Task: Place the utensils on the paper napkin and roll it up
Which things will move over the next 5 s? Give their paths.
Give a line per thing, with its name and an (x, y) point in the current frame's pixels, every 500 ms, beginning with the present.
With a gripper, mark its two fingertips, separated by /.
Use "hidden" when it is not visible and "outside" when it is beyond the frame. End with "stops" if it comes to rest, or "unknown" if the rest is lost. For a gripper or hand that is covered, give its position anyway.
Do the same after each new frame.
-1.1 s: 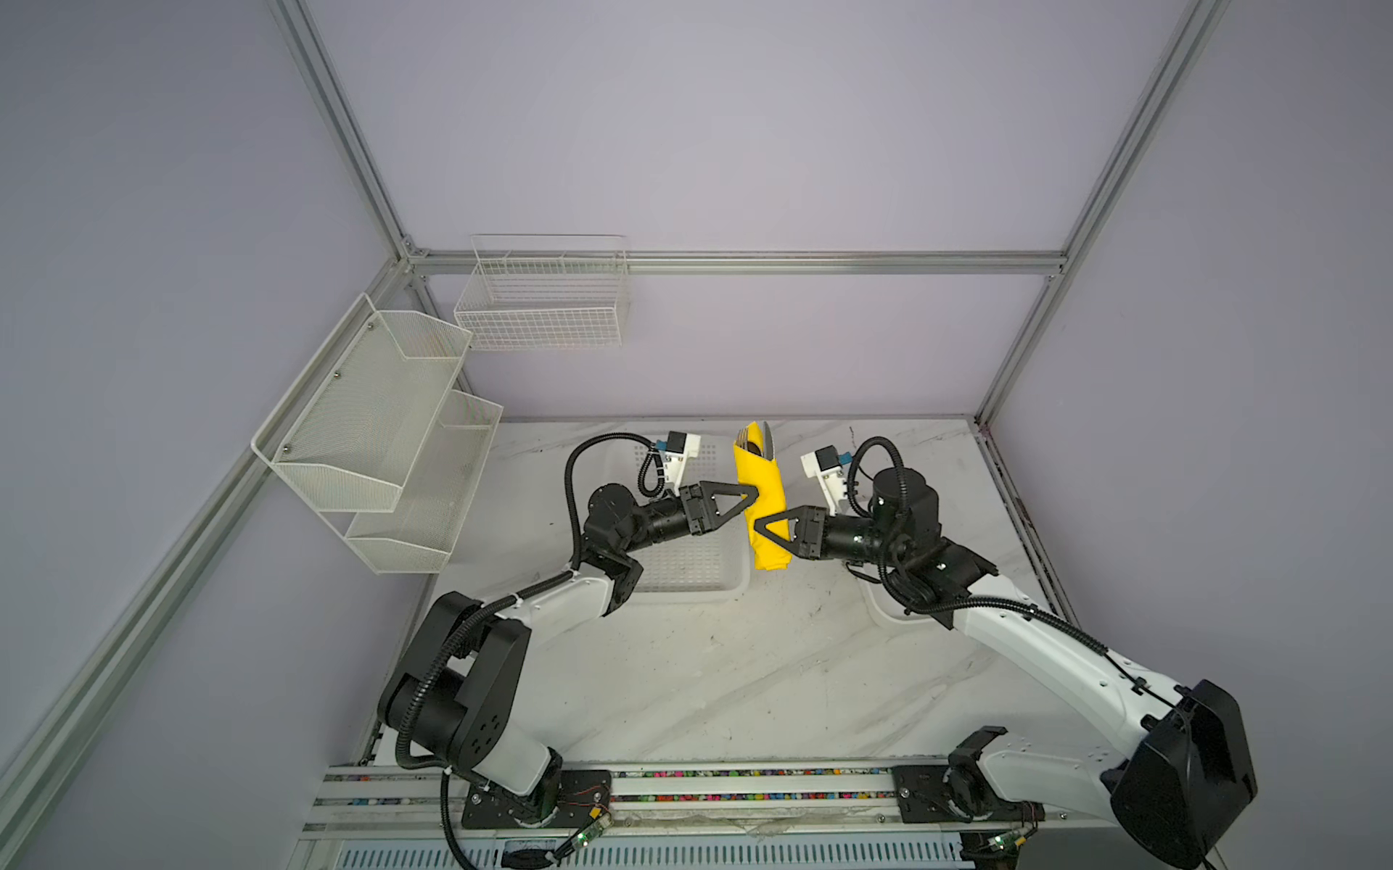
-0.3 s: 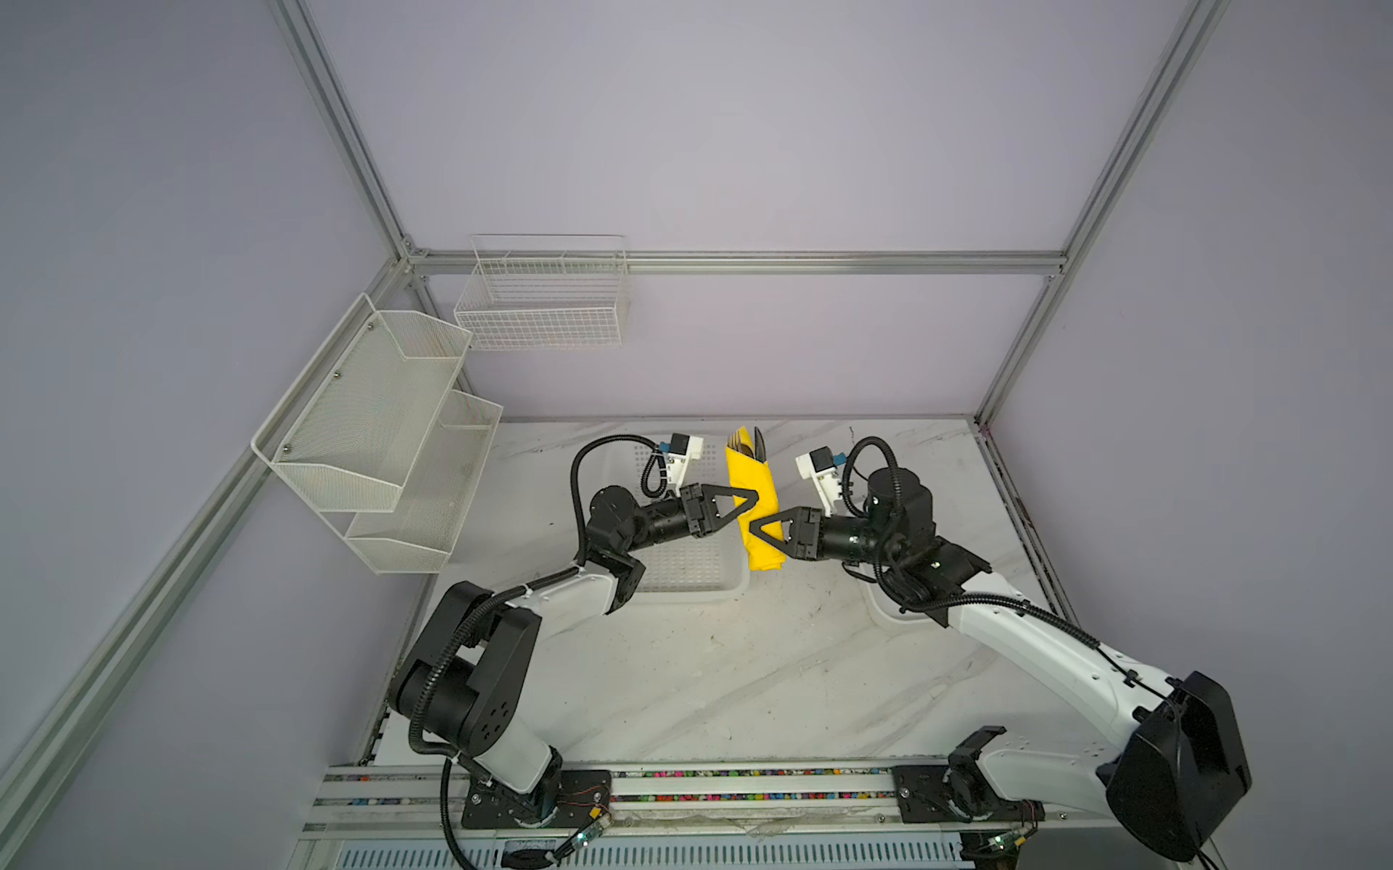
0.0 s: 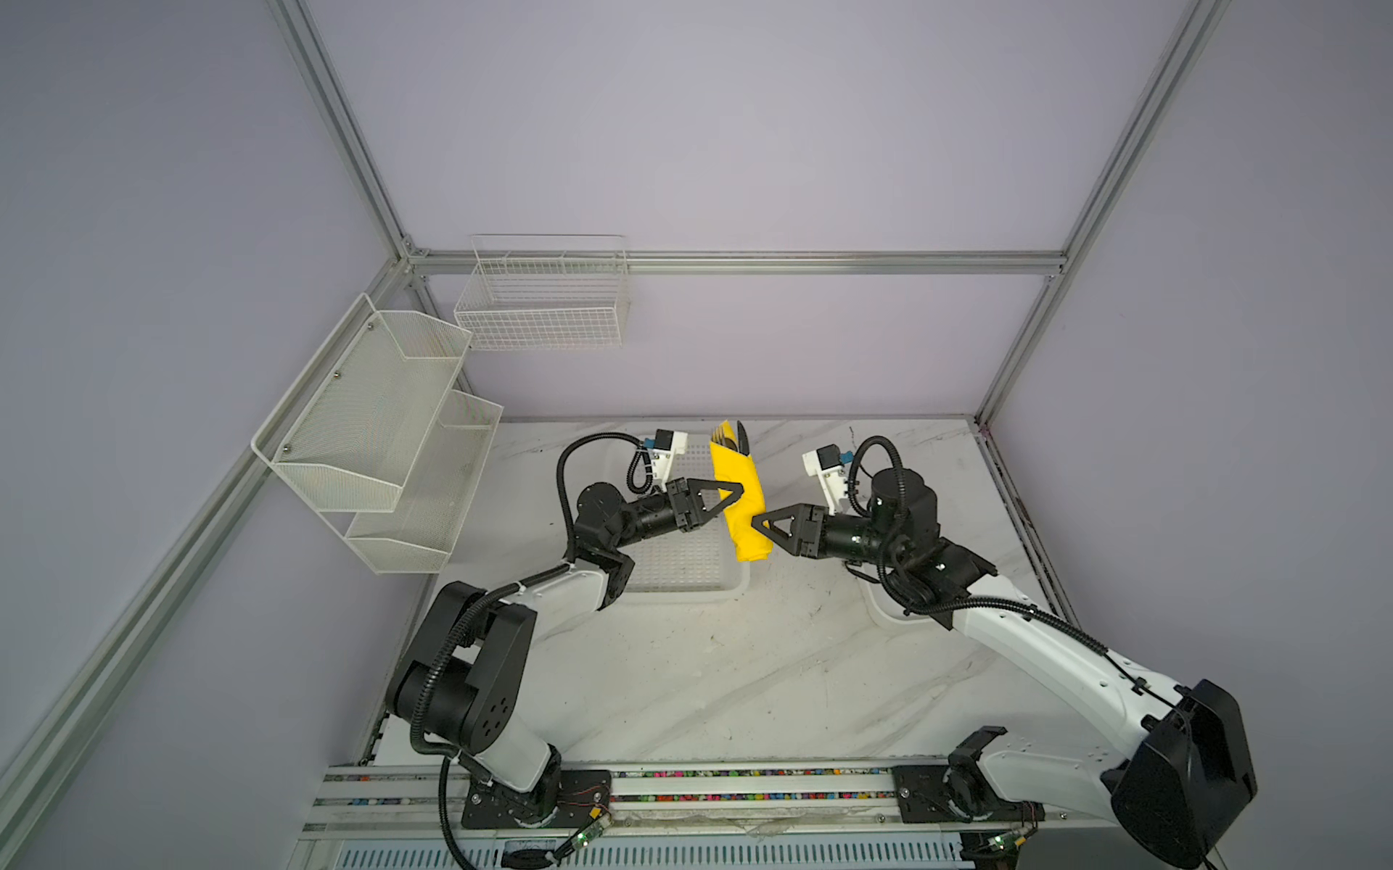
yellow napkin roll with utensils: (738, 494) (715, 518) (700, 532) stops
robot's left gripper: (742, 491)/(742, 490) (699, 512)/(700, 511) (702, 526)/(703, 525) (709, 517)/(710, 516) (711, 529)/(713, 527) (690, 528)/(709, 520) (694, 531)/(705, 529) (687, 530)/(701, 529) (679, 526)/(710, 524) stops

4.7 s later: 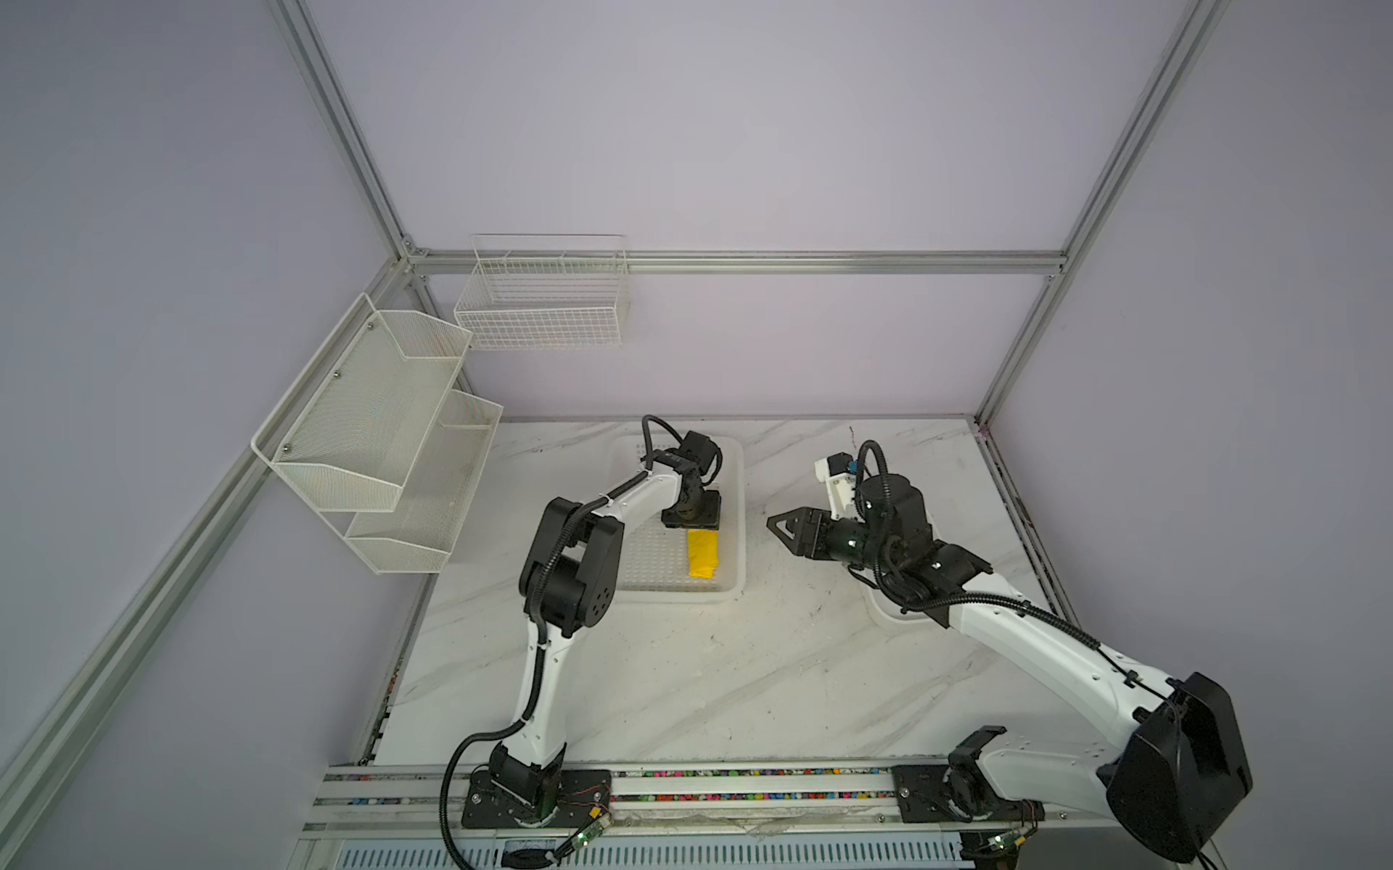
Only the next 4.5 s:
robot's left gripper: (688, 524)/(716, 524) (691, 521)/(719, 521) (689, 518)/(724, 515) (622, 486)/(673, 484) (529, 521)/(586, 506) (586, 556)/(631, 540) (628, 550)/(666, 537) (575, 503)/(627, 495) (526, 534)/(583, 528) (533, 535)/(587, 532)
robot's right gripper: (769, 521)/(787, 524) (780, 518)/(799, 521) (810, 507)/(832, 512) (894, 497)/(942, 514) (927, 506)/(978, 524) (923, 497)/(973, 514) (895, 500)/(943, 508) (884, 502)/(932, 506) (886, 500)/(938, 508) (893, 499)/(945, 509)

